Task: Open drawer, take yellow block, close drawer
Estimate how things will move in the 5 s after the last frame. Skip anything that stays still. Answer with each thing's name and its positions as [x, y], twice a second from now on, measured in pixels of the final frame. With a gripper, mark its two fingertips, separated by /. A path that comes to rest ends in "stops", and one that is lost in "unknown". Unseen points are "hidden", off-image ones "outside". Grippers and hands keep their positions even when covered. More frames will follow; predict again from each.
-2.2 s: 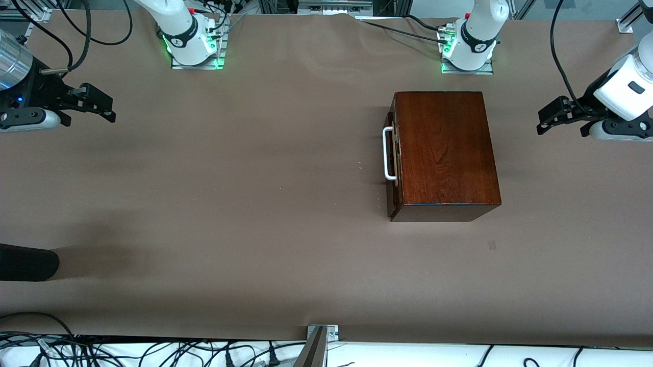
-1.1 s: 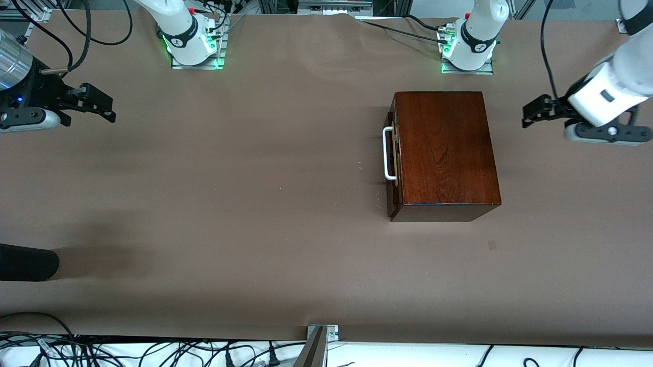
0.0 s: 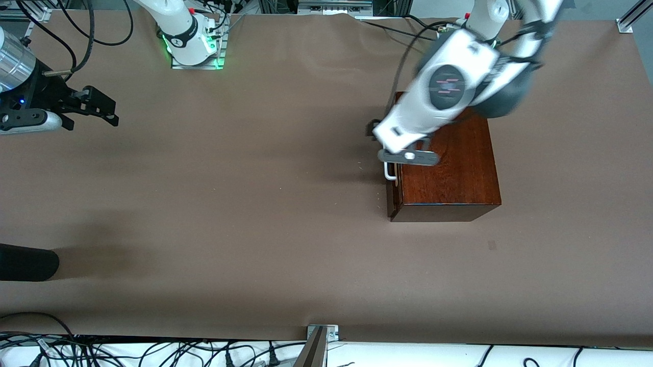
wooden drawer with white handle: [434, 154] [434, 154] [434, 154] [433, 154] [425, 154] [409, 154] [398, 154] stops
yellow block: hidden hidden hidden hidden hidden [386, 138] [375, 138] stops
robot's left gripper: [377, 134]/[409, 137] [361, 140]/[391, 139] [358, 147]/[387, 148] [357, 149]/[385, 150] [353, 150]/[380, 152] [333, 150]/[360, 152] [321, 149]/[348, 152] [321, 145]/[349, 147] [328, 137]/[358, 139] [395, 146]/[433, 149] [482, 154]/[522, 159]
robot's right gripper: [75, 127]/[116, 123] [75, 129]/[115, 126] [70, 127]/[110, 124] [70, 125]/[110, 123] [71, 122]/[111, 119] [67, 121]/[107, 118] [62, 114]/[103, 111] [63, 113]/[104, 111] [64, 114]/[104, 111] [67, 115]/[108, 112] [74, 120]/[113, 117]

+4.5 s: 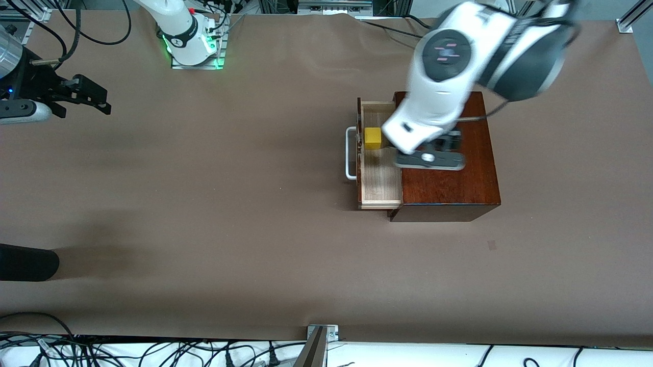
yellow block: [372, 138] [372, 138] [372, 138] [372, 138] [372, 138] [372, 138] [372, 138] [372, 138] [372, 138] [372, 136] [348, 140]
robot's left gripper: [403, 148]/[440, 150] [489, 154]/[529, 159] [539, 150]/[583, 156] [548, 137]/[592, 142] [546, 136]/[589, 141] stops
robot's right gripper: [68, 115]/[108, 112] [75, 120]/[115, 117] [134, 100]/[173, 87] [200, 93]/[234, 72] [313, 102]/[332, 74] [359, 122]/[363, 95] [368, 133]/[370, 107] [373, 142]/[374, 116] [372, 147]/[373, 123] [372, 146]/[372, 132] [368, 135]/[369, 119]

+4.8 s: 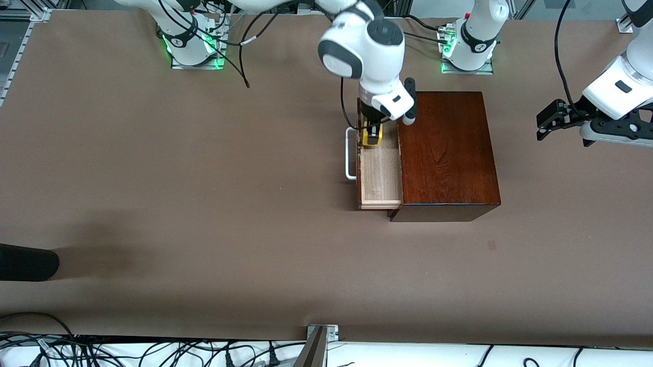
wooden drawer with white handle: [396, 154] [396, 154] [396, 154] [396, 154] [396, 154] [396, 154] [396, 154] [402, 154] [413, 154] [426, 154] [434, 154]
yellow block: [372, 135] [302, 151] [232, 166] [166, 181] [166, 179] [180, 178] [186, 175] stops
robot's left gripper: [541, 136]/[584, 141] [541, 135]/[584, 141] [506, 125]/[548, 136] [407, 109]/[438, 130] [350, 100]/[373, 124] [338, 115]/[349, 143] [333, 131]/[335, 159] [343, 140]/[342, 166] [362, 144]/[360, 171] [377, 145]/[375, 173] [382, 143]/[381, 171]
robot's right gripper: [371, 143]/[372, 128] [322, 138]/[330, 120] [203, 184]/[219, 166] [153, 185]/[172, 172] [156, 182]/[173, 177] [173, 179]/[189, 175] [179, 174]/[194, 172] [181, 177]/[196, 176] [174, 181]/[197, 179] [150, 181]/[178, 178] [119, 161]/[152, 157]

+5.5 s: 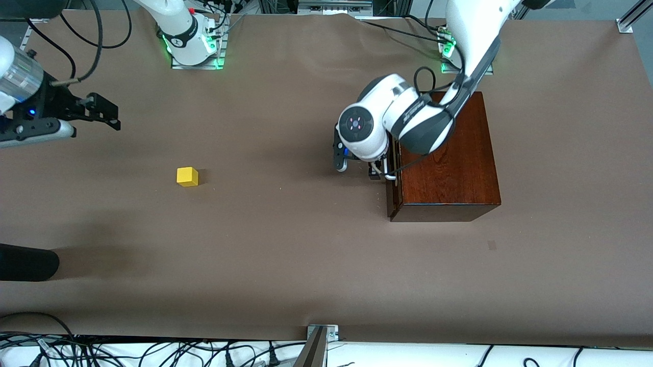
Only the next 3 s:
robot's left gripper: [379, 142]/[379, 171] [418, 134]/[431, 165] [504, 138]/[534, 167] [541, 138]/[583, 155] [556, 139]/[599, 144] [557, 138]/[599, 142] [552, 138]/[594, 142]
robot's right gripper: [78, 134]/[118, 128] [65, 131]/[107, 123] [47, 130]/[91, 123] [48, 131]/[93, 123] stops

